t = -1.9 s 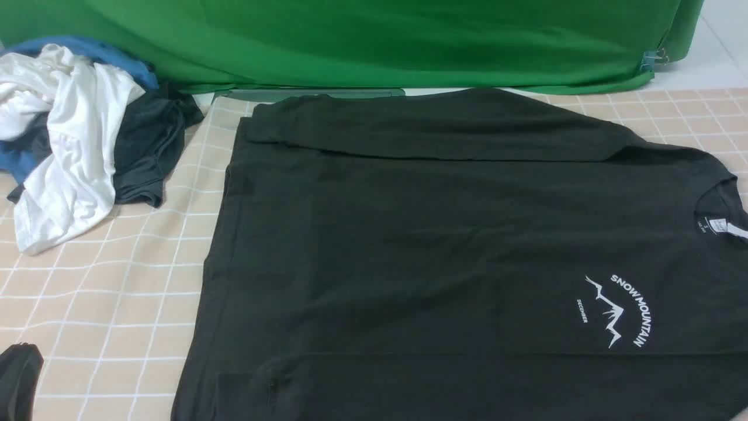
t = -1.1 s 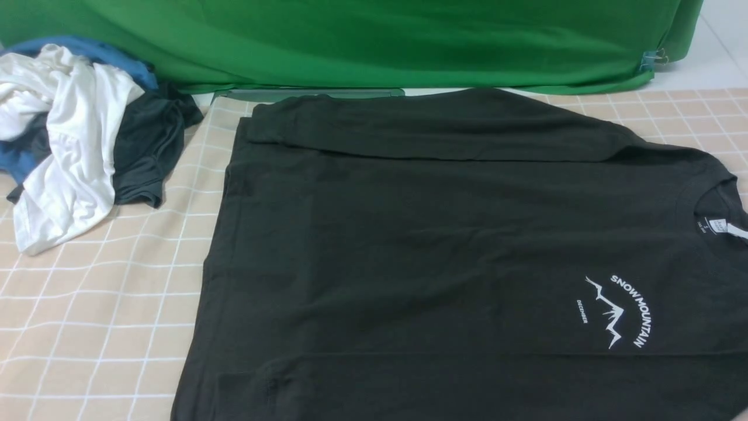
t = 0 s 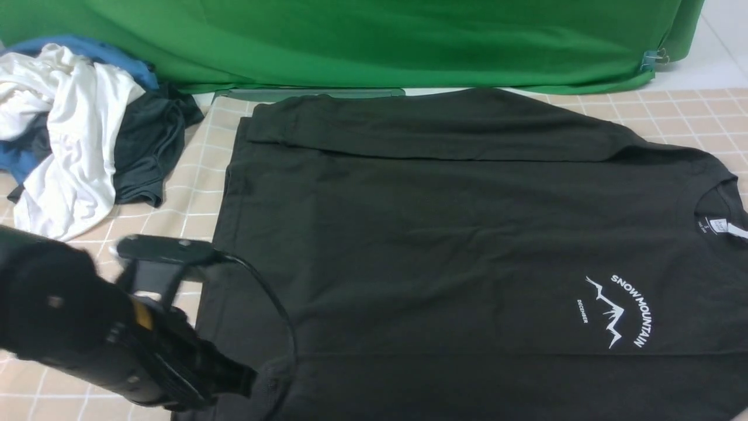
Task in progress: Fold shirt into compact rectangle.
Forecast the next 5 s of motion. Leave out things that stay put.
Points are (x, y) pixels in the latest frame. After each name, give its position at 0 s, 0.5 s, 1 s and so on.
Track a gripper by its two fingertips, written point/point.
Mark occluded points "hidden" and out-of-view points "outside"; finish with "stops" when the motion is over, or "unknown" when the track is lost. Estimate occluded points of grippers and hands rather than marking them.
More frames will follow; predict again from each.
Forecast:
dark long-sleeved shirt: (470, 269) (470, 269) (470, 268) (467, 265) (449, 253) (449, 253) (449, 253) (449, 253) (449, 253) (447, 257) (445, 261)
robot's left gripper: (211, 390)/(213, 390) (216, 367)/(258, 382) (241, 392)/(244, 393) (242, 287)/(245, 288) (235, 156)/(238, 157) (236, 155)/(249, 160) (219, 94)/(264, 92) (248, 132)/(287, 130) (264, 130)/(267, 130) (235, 83)/(238, 83) (224, 180)/(227, 181)
robot's right gripper: outside (745, 273)/outside (745, 263)/outside outside outside (747, 244)/outside (747, 245)/outside (746, 246)/outside (746, 247)/outside (741, 251)/outside (738, 261)/(746, 259)

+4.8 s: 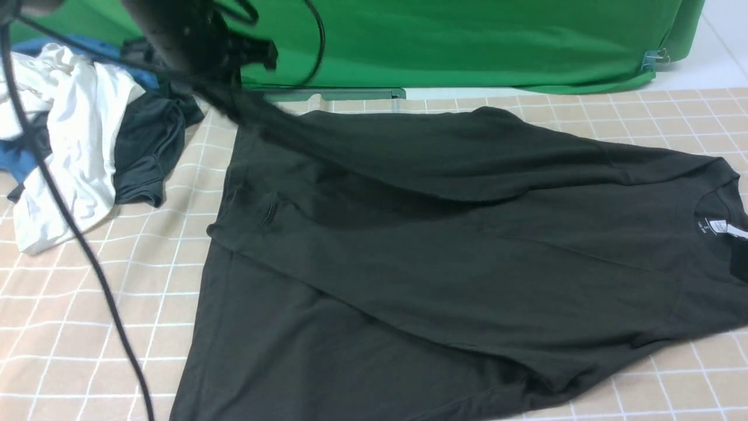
dark long-sleeved shirt: (445, 260) (445, 263) (445, 264) (445, 264) (445, 264) (445, 265) (445, 267) (448, 271) (464, 274) (454, 216) (451, 195)
robot's left gripper: (233, 110)/(236, 111) (222, 235)/(225, 235) (179, 272)/(218, 277) outside outside outside outside (154, 419)/(158, 419) (156, 328)/(160, 328) (194, 106)/(197, 105) (236, 77)/(239, 76)
robot's right gripper: (739, 259)/(746, 257) (737, 261)/(747, 259) (723, 277)/(733, 275) (702, 267)/(711, 264) (704, 276)/(713, 274) (683, 360)/(706, 347) (605, 398)/(631, 360) (593, 374)/(601, 354) (650, 388)/(652, 383) (608, 232)/(611, 228) (570, 152)/(574, 150)

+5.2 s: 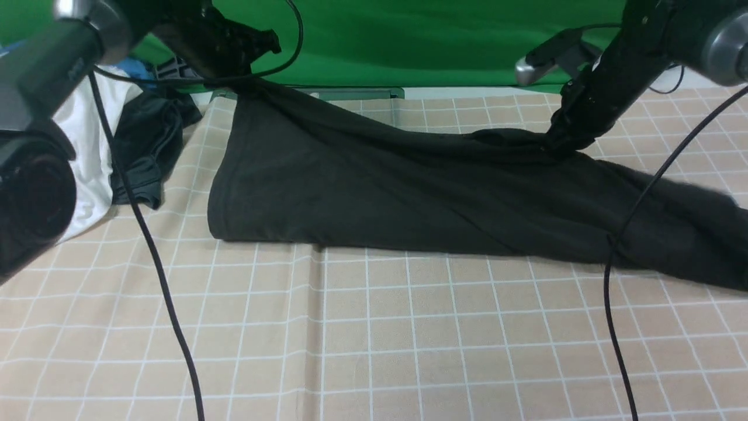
dark long-sleeved shirt: (451, 192) (470, 199) (470, 199) (465, 194) (465, 194) (465, 194) (466, 194) stops
robot's left gripper: (247, 85)/(250, 85) (249, 89)/(271, 86) (298, 126)/(300, 126) (297, 132)/(299, 132) (280, 144)/(282, 145) (282, 218)/(284, 218) (283, 219)/(285, 219) (284, 219)/(285, 219) (274, 200)/(275, 200) (273, 213)/(275, 213) (274, 213)/(275, 213)
robot's right gripper: (552, 152)/(557, 149) (546, 116)/(556, 112) (483, 176)/(485, 175) (522, 117)/(524, 117) (605, 93)/(608, 93) outside (740, 213)/outside outside outside outside outside

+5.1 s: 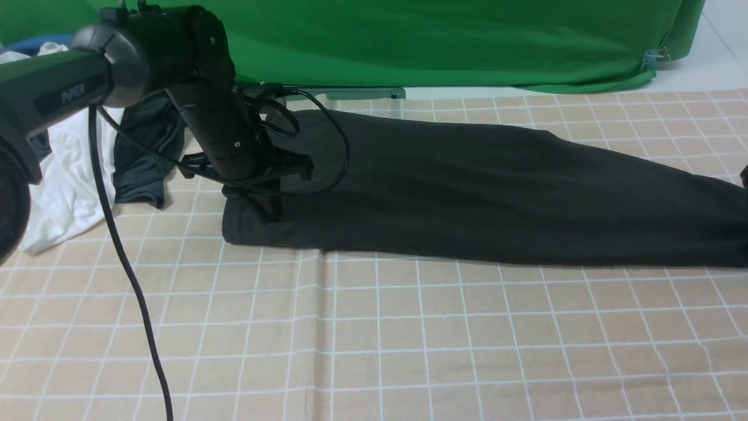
dark long-sleeved shirt: (472, 193) (511, 196) (492, 187) (464, 185) (438, 189) (428, 191) stops
robot's left gripper: (274, 215)/(275, 215) (264, 191)/(265, 192) (181, 136)/(183, 136) (190, 133)/(192, 133) (191, 133)/(193, 132) (288, 124)/(290, 124) (332, 205)/(333, 205) (302, 204)/(304, 204) (292, 194)/(300, 194) (297, 242)/(340, 244) (307, 242)/(315, 243)
robot's right gripper: outside outside (658, 62)/(666, 63) (380, 103)/(388, 103) (310, 156)/(348, 154) (470, 130)/(473, 130) (530, 235)/(533, 234) (561, 252)/(563, 251) (592, 217)/(597, 216) (578, 209)/(594, 204) (562, 214)/(593, 209)

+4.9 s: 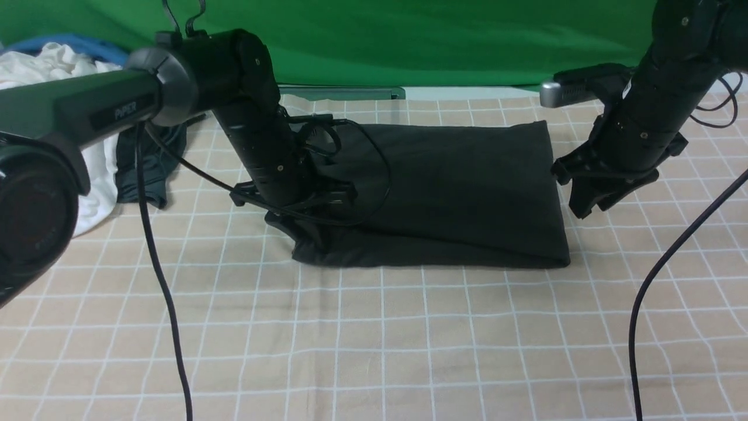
dark long-sleeved shirt: (431, 195) (417, 198) (424, 197) (450, 214) (421, 284) (405, 300) (395, 309) stops
robot's left gripper: (316, 247)/(324, 248) (298, 233)/(307, 234) (312, 228)/(320, 228) (327, 240)/(335, 241) (272, 334)/(282, 334) (227, 375)/(249, 377) (275, 282)/(282, 282) (275, 336)/(277, 336) (265, 318)/(267, 318) (248, 233)/(250, 233) (123, 261)/(125, 262)
robot's right gripper: (573, 211)/(597, 205) (519, 254)/(554, 253) (545, 233)/(553, 232) (585, 257)/(593, 256) (581, 338)/(589, 336) (585, 382)/(615, 372) (589, 279)/(592, 278) (576, 280)/(579, 279) (581, 218)/(584, 216) outside outside

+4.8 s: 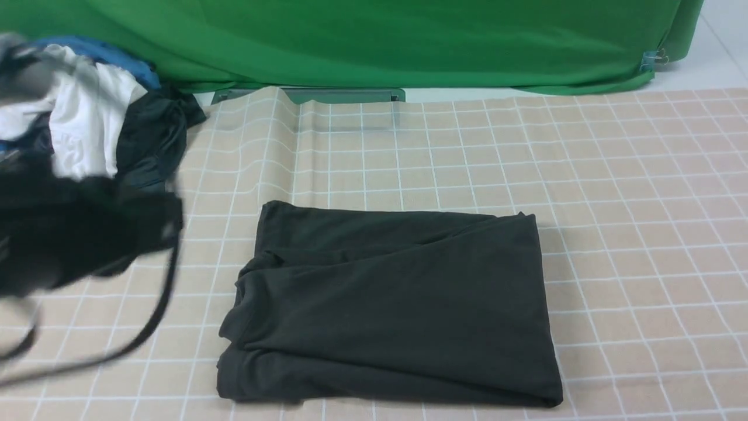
robot's left gripper: (172, 213)/(174, 213) (79, 269)/(81, 270) (74, 263)/(76, 263) (25, 251)/(27, 252) (22, 347)/(24, 347) (27, 354)/(29, 354) stops

